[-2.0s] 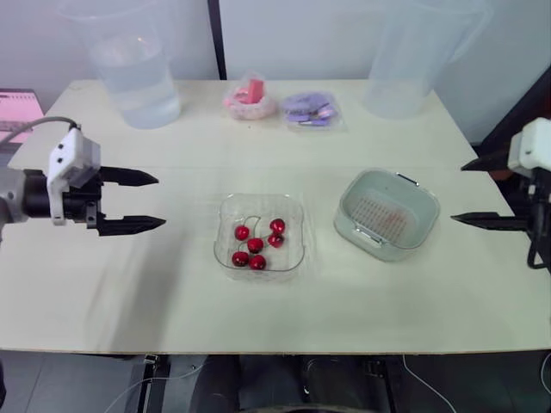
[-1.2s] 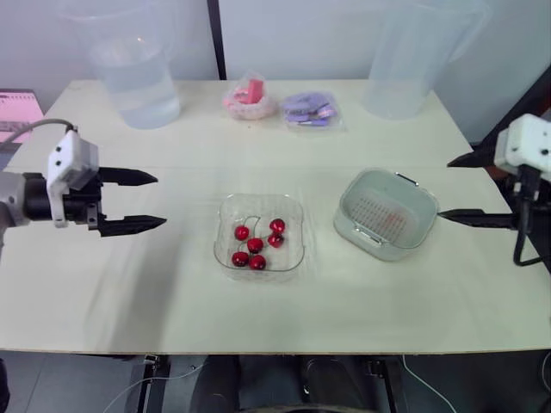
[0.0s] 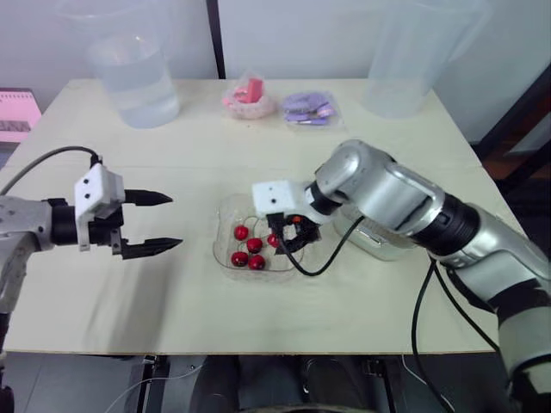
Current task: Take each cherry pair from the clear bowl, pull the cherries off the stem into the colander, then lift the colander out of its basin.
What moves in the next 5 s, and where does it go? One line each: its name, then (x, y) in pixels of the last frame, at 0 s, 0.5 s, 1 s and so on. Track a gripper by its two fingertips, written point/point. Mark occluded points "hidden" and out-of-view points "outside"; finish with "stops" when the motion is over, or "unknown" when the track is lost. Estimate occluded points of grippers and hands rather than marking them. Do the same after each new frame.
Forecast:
red cherry: hidden hidden hidden hidden hidden hidden (221, 156) (226, 167) (223, 168) (215, 165) (219, 173)
red cherry: (275, 240) (275, 240) (277, 241) hidden hidden hidden (218, 128) (214, 133) (215, 139) (219, 144) (220, 150)
green forked cherry stem: (263, 235) hidden hidden hidden hidden hidden (197, 112) (197, 118) (196, 121) (196, 122) (198, 129)
left gripper: (173, 200)/(182, 240) (173, 197)/(185, 239) (172, 199)/(186, 239) (173, 195)/(187, 236) (176, 179)/(190, 221) (189, 126)/(203, 174) (196, 91)/(208, 139) (192, 83)/(200, 120) (189, 89)/(195, 115) (191, 106)/(194, 124) (196, 108)/(196, 123)
right gripper: (270, 219)/(275, 252) (270, 225)/(275, 251) (271, 231)/(277, 253) (272, 223)/(280, 241) (267, 199)/(272, 213) (235, 146)/(231, 162) (214, 116)/(205, 134) (211, 119)/(200, 139) (212, 123)/(200, 146) (216, 128)/(204, 153) (217, 134)/(205, 159)

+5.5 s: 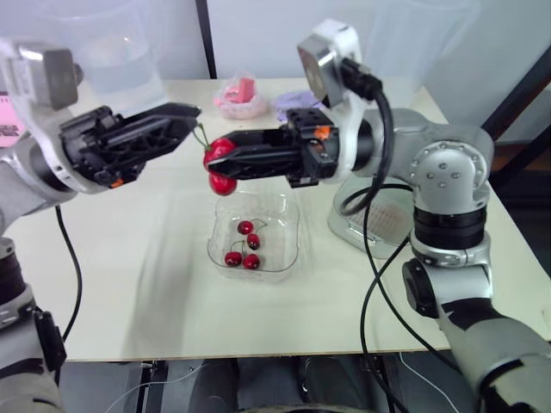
red cherry: (223, 181) (223, 179) (223, 177) (221, 172) (220, 178) (231, 171) (242, 133) (236, 145) (252, 200) (251, 199) (255, 196)
red cherry: (221, 156) (220, 157) (219, 158) (221, 158) (223, 162) (223, 162) (224, 163) (229, 174) (227, 215) (228, 211) (232, 207)
green forked cherry stem: (201, 135) (200, 136) (199, 137) (198, 136) (199, 140) (201, 144) (203, 140) (205, 153) (215, 193) (218, 192) (223, 188)
left gripper: (201, 109)/(197, 122) (208, 115)/(203, 128) (215, 120)/(209, 133) (211, 121)/(204, 137) (208, 121)/(198, 139) (210, 125)/(206, 132) (206, 119)/(204, 123) (211, 130)/(209, 134) (221, 177)/(220, 181) (226, 178)/(225, 182) (230, 175)/(229, 179)
right gripper: (218, 139)/(207, 165) (217, 140)/(206, 167) (217, 142)/(205, 169) (218, 142)/(206, 169) (220, 145)/(208, 174) (220, 145)/(208, 174) (221, 146)/(212, 177) (242, 148)/(243, 193) (299, 157)/(298, 205) (268, 172)/(269, 218) (253, 180)/(251, 214)

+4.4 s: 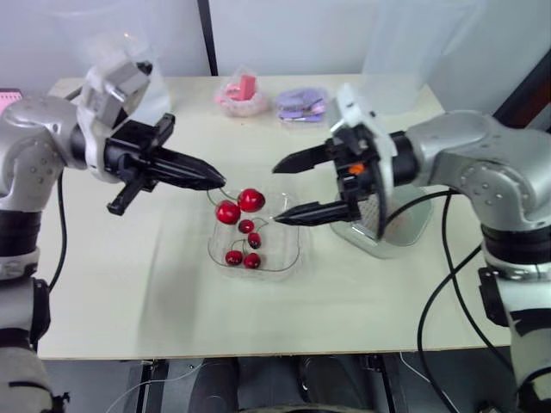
red cherry: (251, 200) (255, 195) (256, 198) (255, 200) (288, 214) (375, 190) (382, 210) (388, 221) (391, 223) stops
red cherry: (227, 213) (232, 206) (232, 207) (233, 207) (232, 196) (235, 200) (240, 200) (243, 198) (245, 197) (246, 196) (271, 220)
green forked cherry stem: (217, 193) (223, 188) (225, 188) (226, 188) (226, 180) (229, 182) (235, 184) (239, 182) (241, 181) (242, 181) (244, 177)
left gripper: (226, 179)/(224, 183) (230, 175)/(228, 179) (232, 176)/(230, 180) (233, 176)/(232, 180) (227, 164)/(226, 169) (231, 169)/(229, 174) (236, 171)/(235, 175) (240, 169)/(238, 173) (241, 166)/(239, 171) (242, 166)/(240, 170) (241, 162)/(240, 166)
right gripper: (272, 170)/(273, 219) (253, 178)/(251, 213) (251, 188)/(249, 218) (249, 191)/(246, 211) (284, 205)/(279, 224) (370, 184)/(365, 196) (356, 163)/(345, 192) (294, 165)/(285, 203) (244, 177)/(239, 217) (238, 184)/(231, 213) (266, 211)/(258, 230)

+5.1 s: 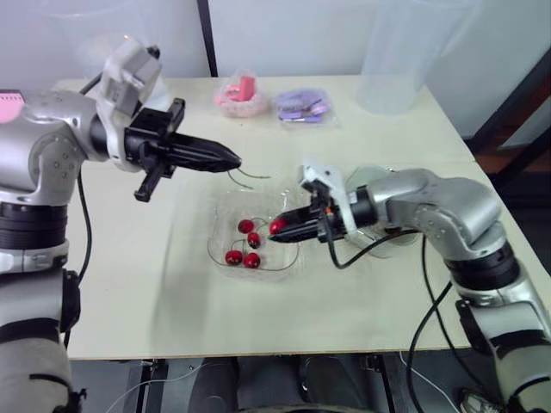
red cherry: (279, 228) (382, 191) (381, 215) (385, 214) (386, 212) (387, 211) hidden (389, 210) hidden hidden hidden
green forked cherry stem: (244, 176) (244, 183) (246, 188) (202, 176) (192, 190) (187, 203) stops
left gripper: (241, 160)/(239, 164) (241, 169)/(239, 174) (243, 175)/(241, 178) (198, 165)/(198, 169) (189, 181)/(188, 184) (154, 186)/(167, 191) (164, 170)/(175, 205) (154, 188)/(149, 240) (158, 193)/(150, 246) (166, 192)/(159, 245) (169, 195)/(164, 247)
right gripper: (275, 219)/(267, 237) (377, 184)/(368, 198) (390, 183)/(371, 216) (338, 150)/(331, 205) (303, 152)/(301, 207) (291, 159)/(290, 210) (322, 165)/(320, 214) (348, 176)/(349, 224) (308, 192)/(310, 232) (262, 208)/(265, 239) (256, 215)/(260, 246)

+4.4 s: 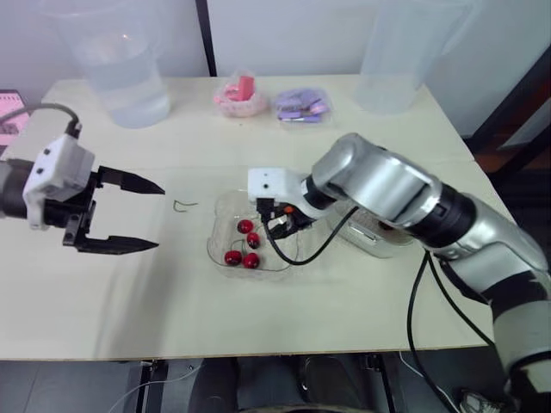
red cherry: (246, 226) (246, 226) (246, 226) (246, 226) (247, 224) (249, 212) (230, 182) (232, 184) (231, 184) (233, 189) (233, 193)
red cherry: (254, 240) (254, 240) (254, 240) (254, 240) (253, 239) hidden (250, 183) (251, 181) (249, 180) (251, 185) (251, 188)
green forked cherry stem: (260, 225) hidden hidden hidden hidden hidden (235, 161) (235, 163) (232, 164) (235, 169) (235, 172)
left gripper: (165, 192)/(158, 244) (168, 194)/(163, 247) (171, 197)/(168, 249) (174, 198)/(171, 250) (175, 193)/(174, 245) (178, 176)/(182, 224) (189, 146)/(198, 185) (208, 132)/(219, 166) (230, 127)/(247, 153) (237, 147)/(248, 164) (238, 157)/(247, 170)
right gripper: (263, 206)/(266, 237) (257, 214)/(261, 245) (252, 221)/(257, 252) (248, 227)/(253, 256) (251, 227)/(254, 247) (259, 208)/(261, 221) (246, 183)/(244, 179) (251, 183)/(249, 178) (249, 182)/(245, 178) (250, 187)/(247, 183) (250, 190)/(247, 187)

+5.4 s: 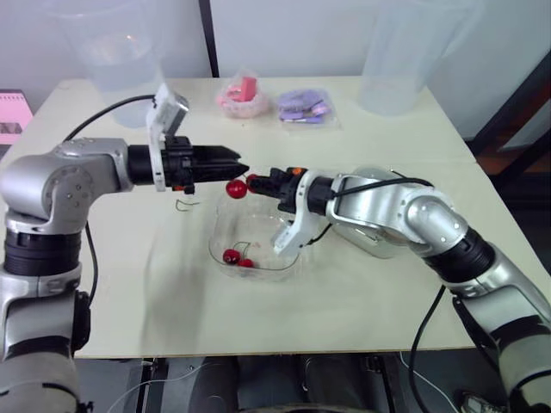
red cherry: (236, 188) (243, 164) (244, 155) (243, 155) (242, 156) (241, 158) (237, 159) (233, 163) (237, 157) (242, 152) (243, 150)
red cherry: (254, 183) (262, 157) (263, 147) (261, 148) (259, 149) (258, 151) (256, 156) (256, 163) (261, 159) (266, 154) (268, 154)
green forked cherry stem: (238, 168) (245, 142) (245, 133) (243, 134) (241, 135) (240, 136) (236, 139) (232, 144) (236, 139) (241, 135) (244, 133)
left gripper: (240, 156)/(250, 168) (238, 132)/(248, 143) (245, 121)/(255, 133) (251, 120)/(262, 131) (254, 122)/(259, 128) (255, 125)/(256, 128) (251, 127)/(252, 130) (248, 132)/(249, 135) (251, 124)/(252, 128) (258, 118)/(258, 122) (261, 116)/(261, 120)
right gripper: (254, 187)/(251, 182) (260, 162)/(257, 157) (261, 153)/(258, 148) (258, 154)/(256, 149) (256, 155)/(254, 151) (257, 159)/(244, 149) (274, 162)/(251, 141) (333, 140)/(323, 190) (312, 158)/(301, 194) (283, 143)/(266, 175) (268, 141)/(252, 164)

